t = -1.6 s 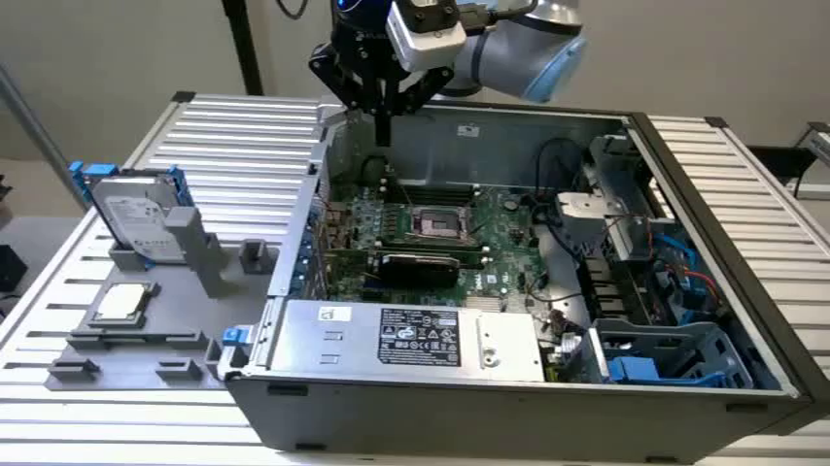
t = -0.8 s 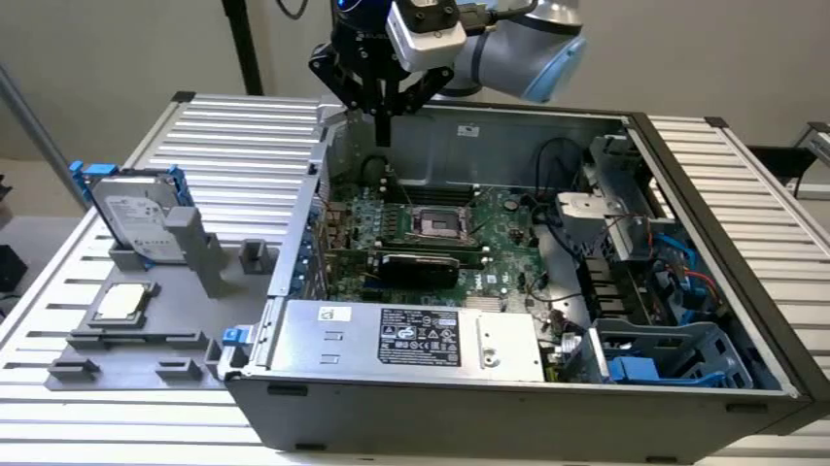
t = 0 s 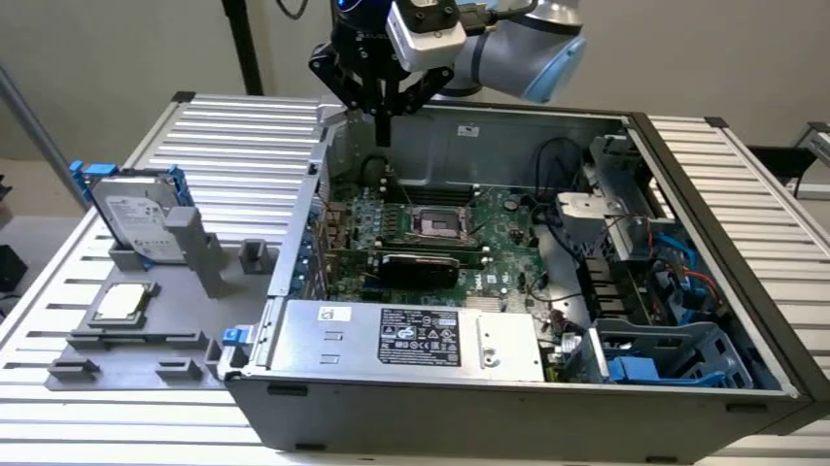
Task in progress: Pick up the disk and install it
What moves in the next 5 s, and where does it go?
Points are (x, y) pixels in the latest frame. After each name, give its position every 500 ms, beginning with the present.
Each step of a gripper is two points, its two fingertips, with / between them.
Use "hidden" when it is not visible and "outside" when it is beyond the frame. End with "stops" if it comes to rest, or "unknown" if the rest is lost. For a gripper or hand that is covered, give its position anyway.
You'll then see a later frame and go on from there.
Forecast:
black robot gripper: (380, 145)/(386, 145) (368, 145)/(375, 145) (356, 145)/(364, 145) (340, 145)/(347, 145) (316, 144)/(324, 144) (294, 143)/(302, 143) (271, 142)/(279, 142) (248, 141)/(255, 141) (224, 141)/(232, 141) (202, 139)/(209, 139) (180, 138)/(188, 138)

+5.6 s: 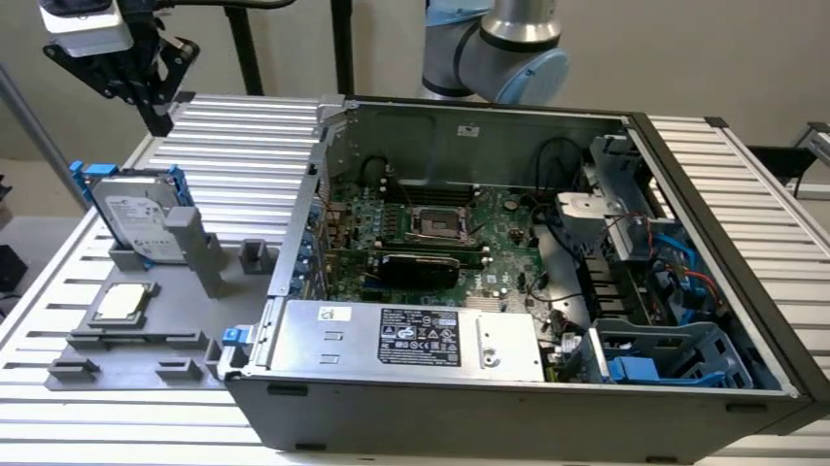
black robot gripper: (156, 135)/(163, 135) (136, 132)/(145, 132) (117, 131)/(126, 131) (99, 131)/(106, 131) (86, 132)/(93, 132) (76, 133)/(84, 133) stops

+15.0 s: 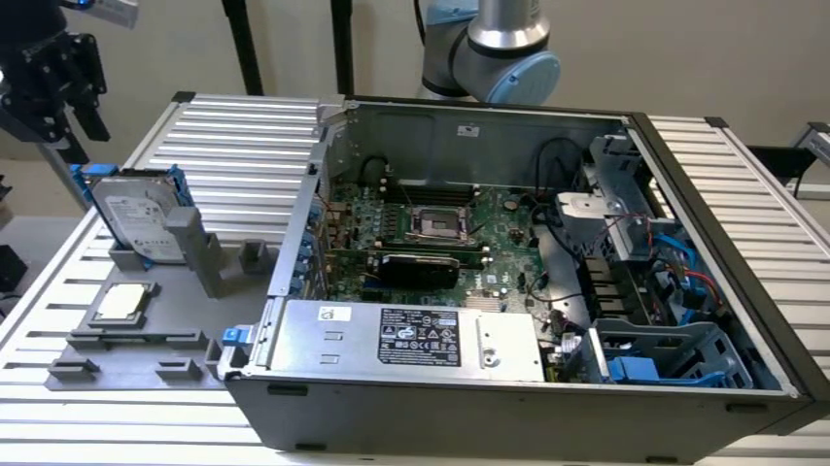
black robot gripper: (77, 163)/(100, 140) (80, 170)/(104, 145) (84, 177)/(107, 151) (87, 184)/(111, 157) (92, 190)/(115, 163) (96, 197)/(118, 170) (100, 203)/(123, 176) (103, 207)/(125, 180) (105, 211)/(127, 184) stops

